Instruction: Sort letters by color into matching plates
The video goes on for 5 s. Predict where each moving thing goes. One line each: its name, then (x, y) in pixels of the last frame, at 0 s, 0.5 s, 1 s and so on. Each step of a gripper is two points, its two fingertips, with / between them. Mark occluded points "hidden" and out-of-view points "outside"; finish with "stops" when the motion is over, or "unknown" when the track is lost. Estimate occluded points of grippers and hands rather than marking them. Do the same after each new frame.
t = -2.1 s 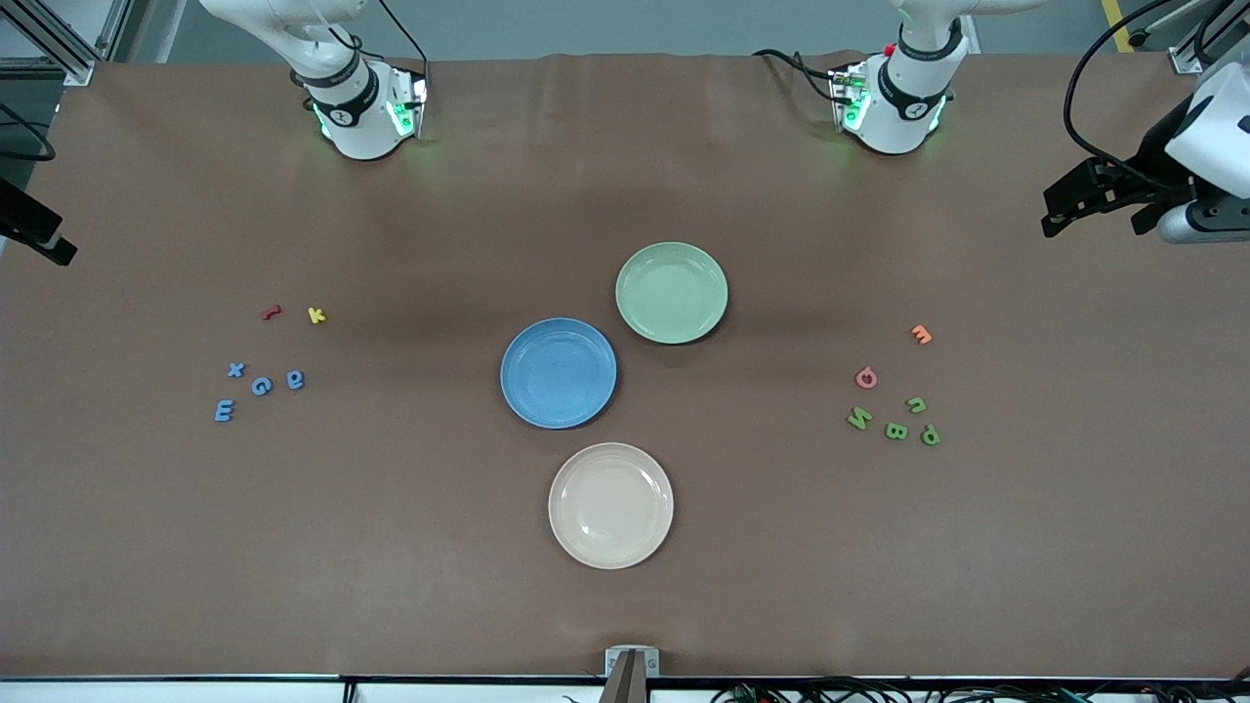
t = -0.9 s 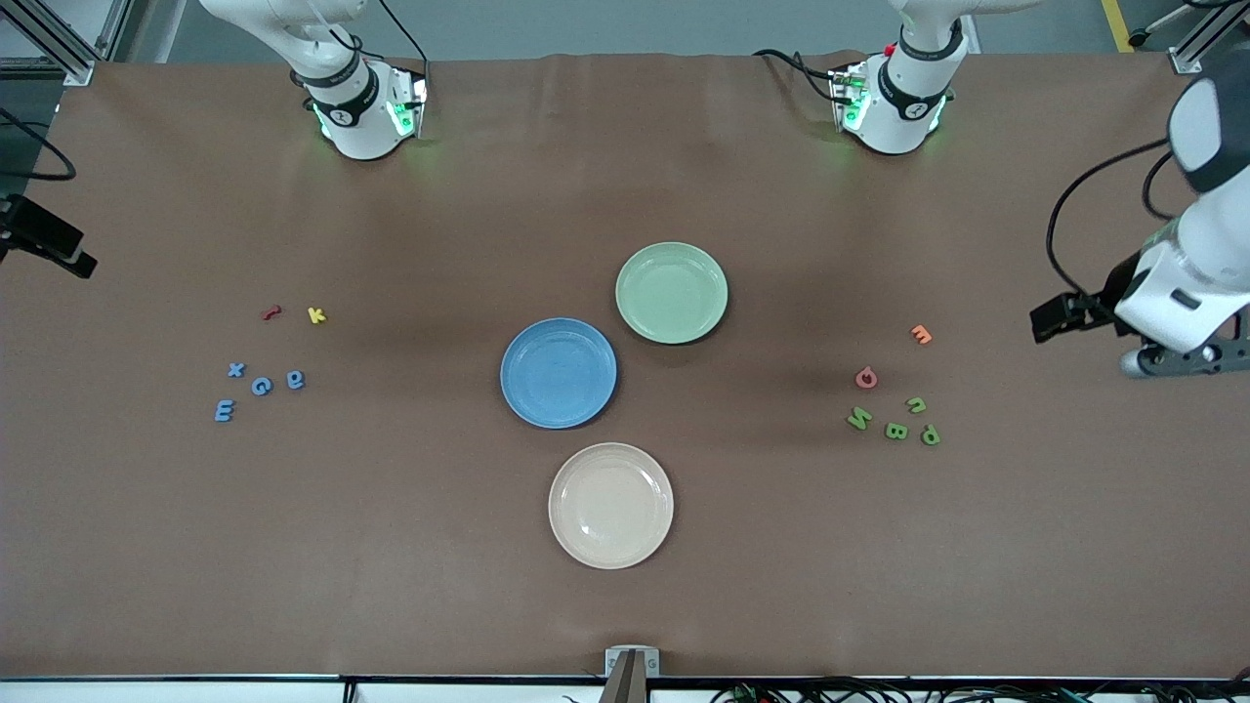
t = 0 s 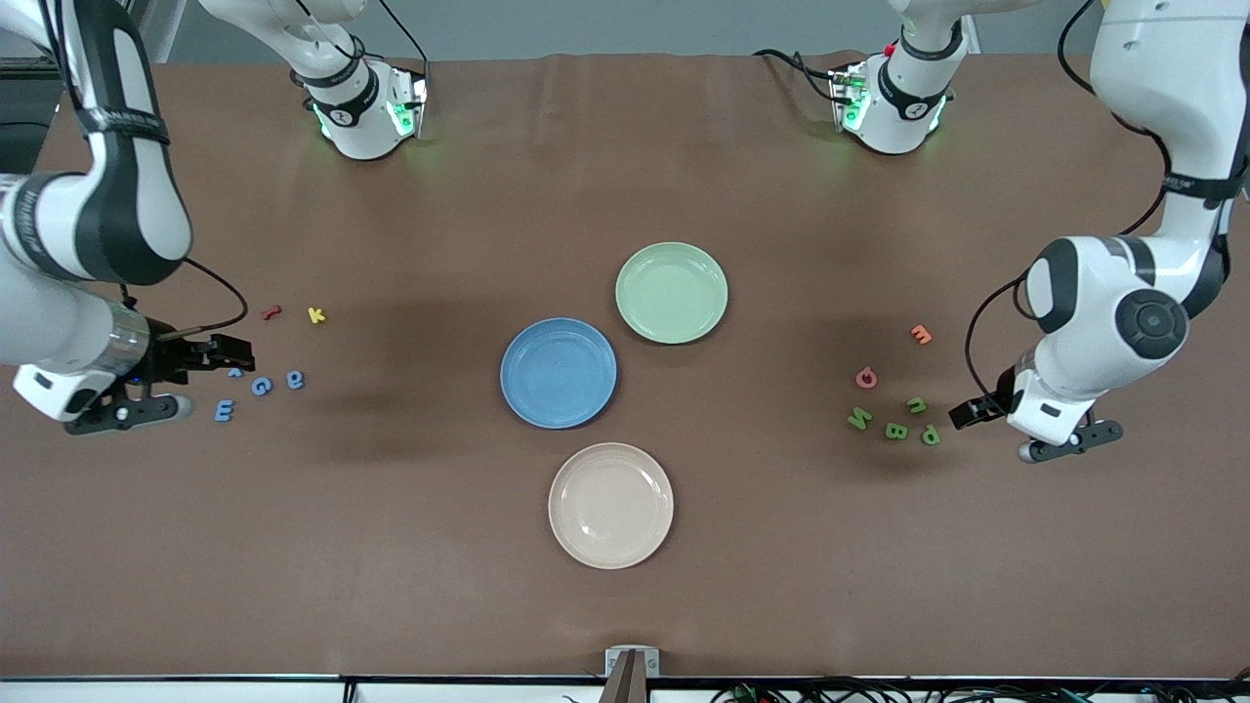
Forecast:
green letter p: (930, 435) (930, 435) hidden hidden hidden hidden hidden hidden hidden hidden (684, 299)
robot's left gripper: (959, 425)/(1008, 410) (931, 431)/(973, 418) (925, 440)/(960, 430) (921, 445)/(953, 435) (927, 445)/(942, 441) (937, 441)/(953, 437) (845, 400)/(862, 396) (747, 356)/(761, 350) (686, 317)/(699, 308) (668, 307)/(692, 288) (732, 354)/(774, 323)
robot's right gripper: (188, 378)/(250, 365) (223, 399)/(278, 384) (248, 385)/(299, 371) (270, 383)/(317, 370) (275, 387)/(321, 374) (283, 386)/(313, 378) (291, 386)/(304, 383) (292, 386)/(305, 382) (327, 374)/(342, 371) (424, 351)/(439, 352) (518, 340)/(532, 344)

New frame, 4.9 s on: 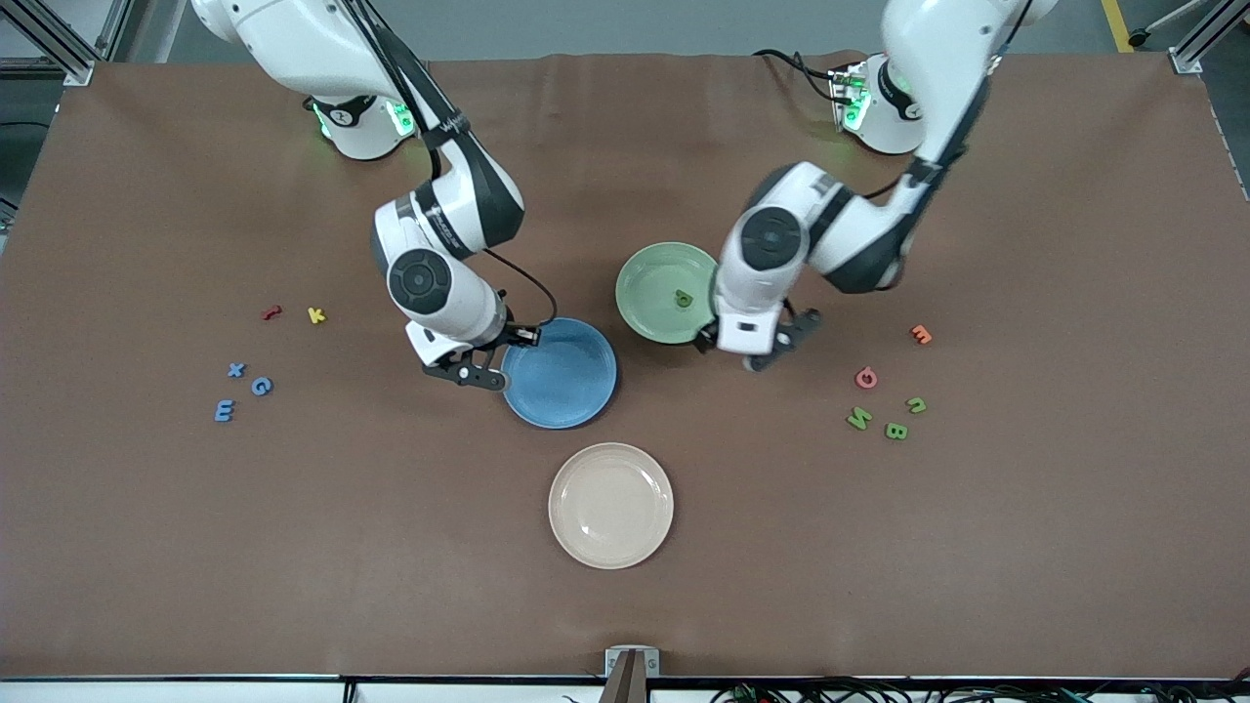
robot's left gripper: (712, 345)/(752, 313) (845, 399)/(888, 368) (869, 425)/(901, 389) (867, 434)/(890, 402) (859, 435)/(880, 405) (853, 433)/(873, 406) (854, 431)/(864, 418) (838, 412)/(850, 399) (758, 358)/(770, 345) (676, 301)/(688, 289) (660, 310)/(687, 282)
robot's right gripper: (509, 338)/(523, 341) (549, 347)/(562, 351) (550, 351)/(565, 355) (529, 342)/(570, 354) (427, 344)/(480, 355) (276, 384)/(332, 383) (201, 406)/(254, 388) (196, 416)/(246, 391) (220, 407)/(267, 383) (232, 406)/(277, 382) (245, 403)/(276, 386)

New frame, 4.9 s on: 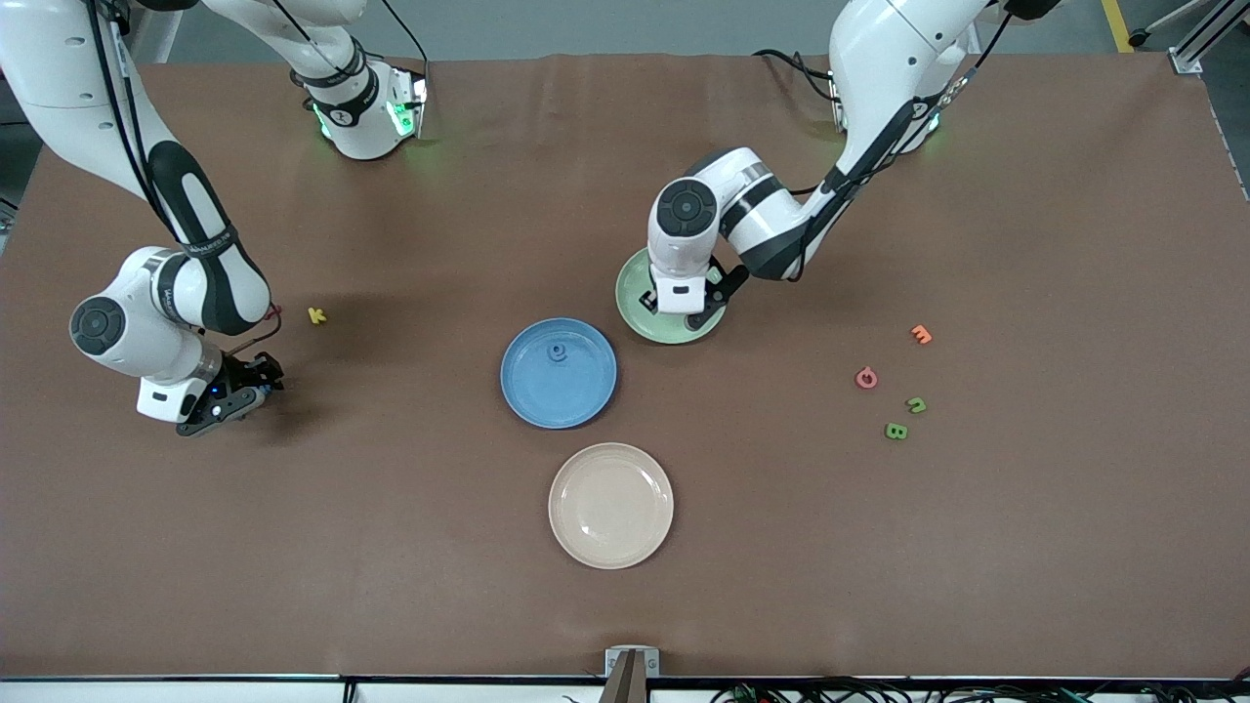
green letter B: (896, 432) (896, 432) (896, 432) (896, 432) (896, 432) (896, 432) (896, 432) (896, 433) (862, 420) hidden hidden
robot's left gripper: (659, 303)/(682, 280) (748, 375)/(786, 339) (877, 418)/(917, 384) (914, 448)/(933, 401) (904, 458)/(912, 413) (896, 454)/(904, 413) (895, 450)/(902, 420) (897, 445)/(900, 431) (873, 435)/(879, 422) (761, 376)/(769, 364) (680, 320)/(689, 309)
robot's right gripper: (243, 403)/(277, 385) (246, 402)/(273, 388) (254, 399)/(269, 391) (269, 396)/(286, 388) (376, 387)/(395, 384) (497, 375)/(515, 376) (552, 378)/(570, 380) (574, 376)/(591, 378) (557, 374)/(598, 379) (472, 381)/(527, 390) (342, 423)/(402, 423)

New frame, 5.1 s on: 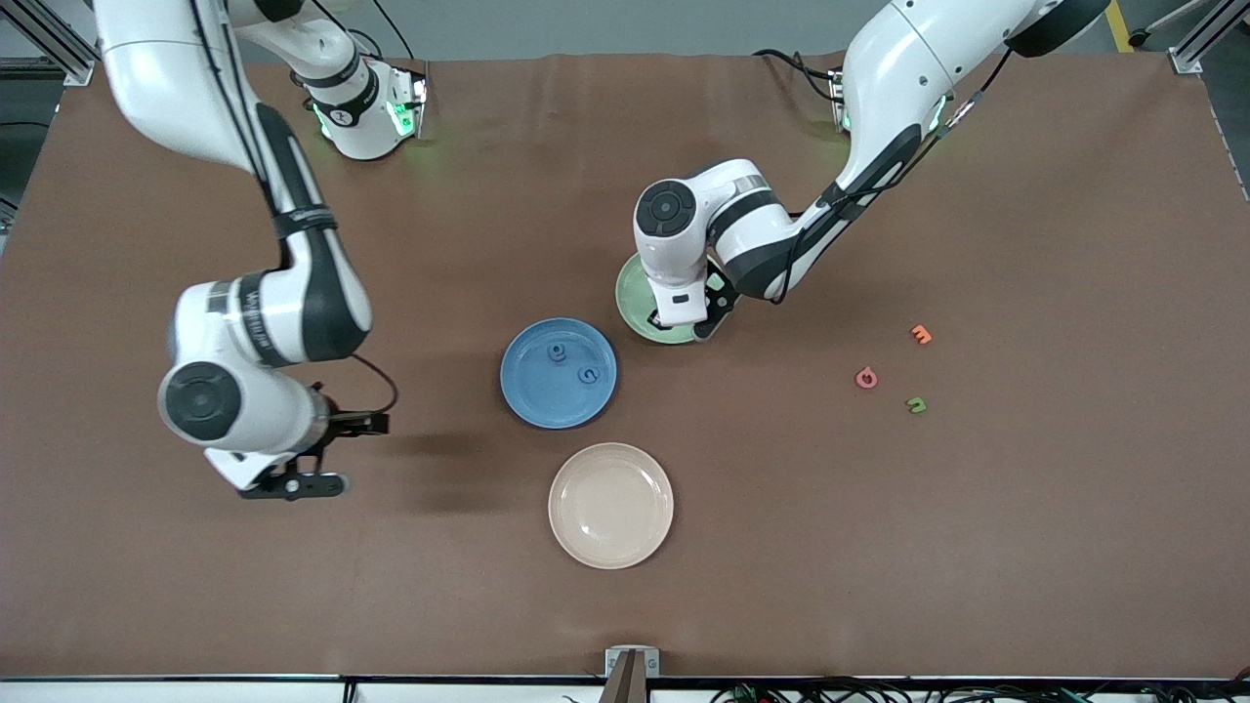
robot's left gripper: (676, 320)/(688, 303) (713, 362)/(744, 320) (844, 395)/(886, 370) (911, 415)/(954, 403) (911, 419)/(946, 412) (913, 411)/(943, 403) (912, 411)/(942, 403) (910, 411)/(939, 403) (906, 410)/(931, 404) (907, 412)/(921, 409) (833, 394)/(848, 392)
robot's right gripper: (312, 430)/(372, 428) (184, 441)/(244, 432) (149, 437)/(204, 420) (183, 429)/(234, 412) (194, 426)/(244, 409) (198, 429)/(247, 413) (208, 428)/(246, 415) (216, 427)/(236, 420) (218, 428)/(233, 423) (230, 435)/(245, 429) (302, 428)/(318, 424)

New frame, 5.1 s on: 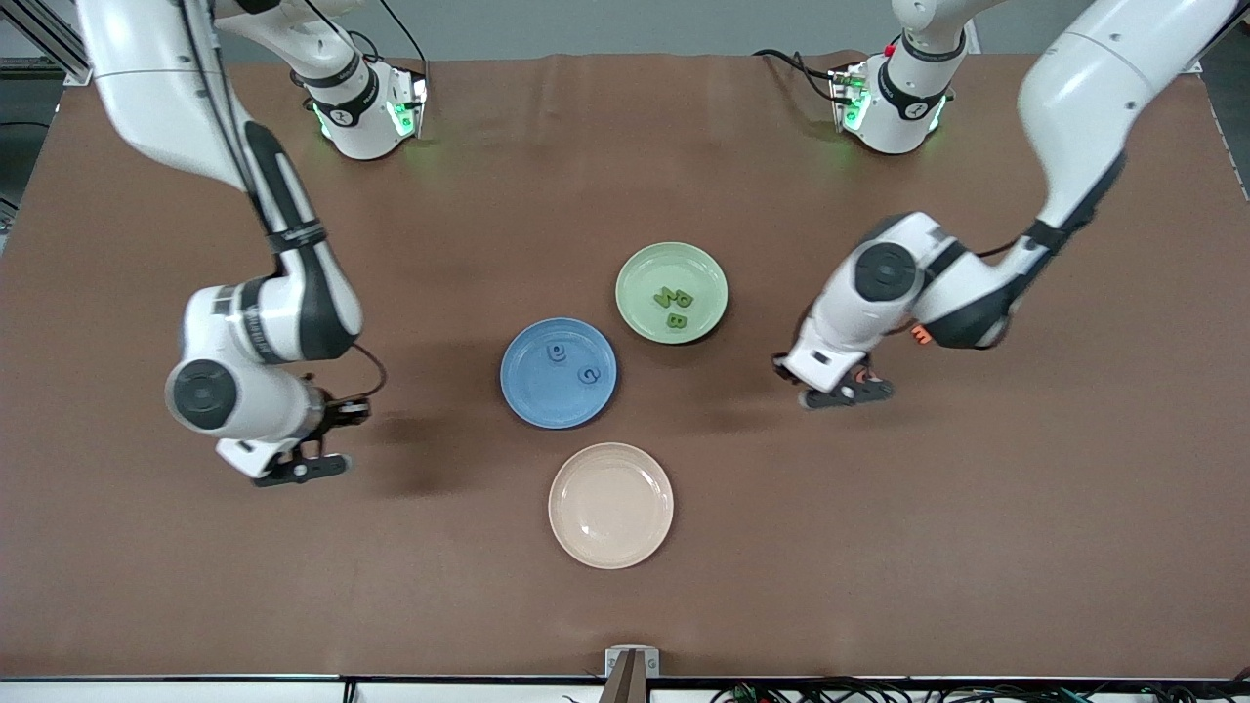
robot's left gripper: (797, 381)/(812, 378) (693, 319)/(707, 316) (655, 304)/(686, 292) (743, 401)/(794, 378) (905, 458)/(966, 442) (1021, 453)/(1091, 437) (1049, 378)/(1123, 358) (1077, 282)/(1158, 268) (1032, 220)/(1116, 215) (1051, 213)/(1133, 205) (1050, 213)/(1132, 205)
robot's right gripper: (339, 421)/(355, 418) (455, 390)/(471, 391) (522, 382)/(537, 384) (518, 386)/(534, 388) (493, 382)/(538, 389) (372, 379)/(428, 388) (228, 389)/(286, 389) (194, 402)/(247, 395) (185, 396)/(237, 389) (192, 379)/(242, 374) (208, 375)/(251, 370)

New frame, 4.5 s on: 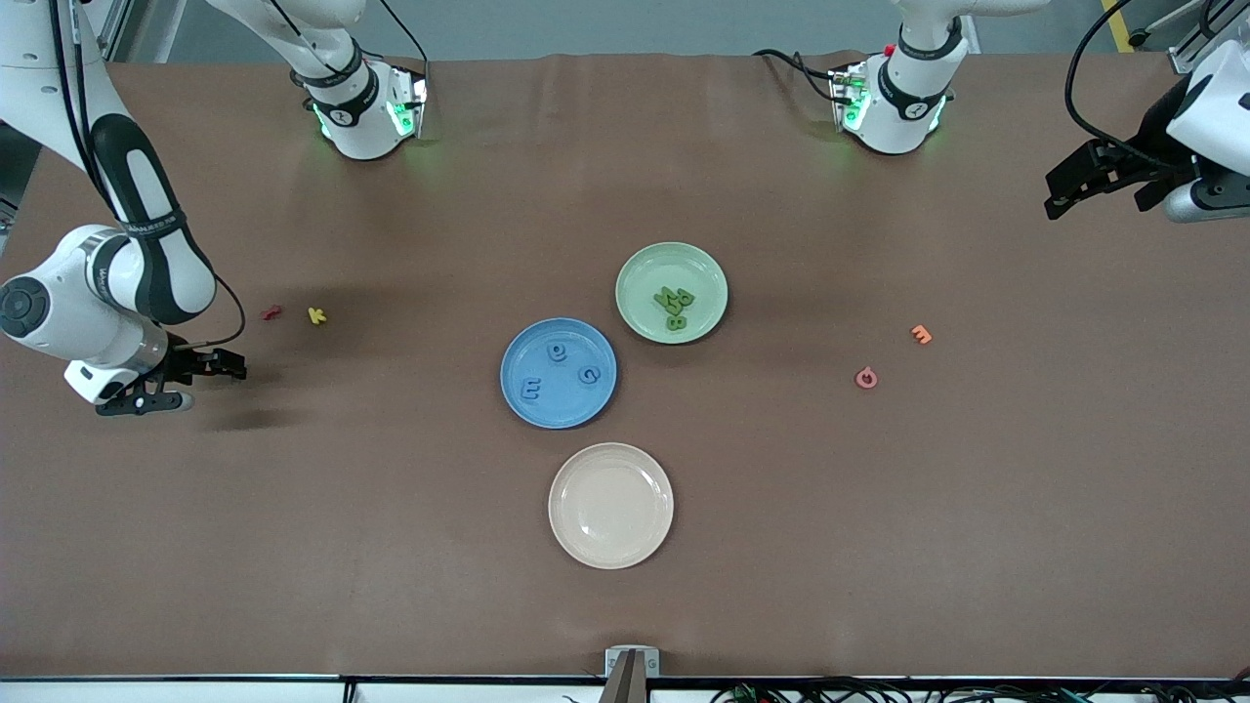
robot's right gripper: (192, 380)/(242, 374) (207, 375)/(251, 370) (220, 374)/(252, 370) (226, 374)/(240, 373) (229, 375)/(242, 374) (245, 378)/(259, 376) (327, 385)/(342, 385) (471, 380)/(486, 383) (523, 391)/(537, 394) (542, 391)/(556, 395) (534, 387)/(570, 396)

